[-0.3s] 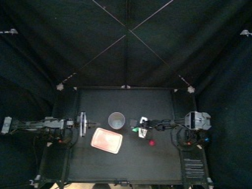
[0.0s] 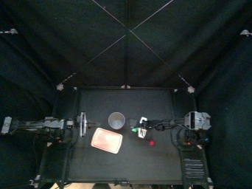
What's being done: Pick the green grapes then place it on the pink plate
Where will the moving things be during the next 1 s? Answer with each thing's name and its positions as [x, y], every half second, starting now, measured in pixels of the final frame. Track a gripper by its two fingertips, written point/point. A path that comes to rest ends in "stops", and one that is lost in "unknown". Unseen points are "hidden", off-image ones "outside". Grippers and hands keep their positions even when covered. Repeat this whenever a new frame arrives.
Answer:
green grapes: [135, 130] [124, 141] [111, 142]
right gripper: [136, 132]/[137, 127] [124, 143]/[124, 138] [111, 145]/[111, 140]

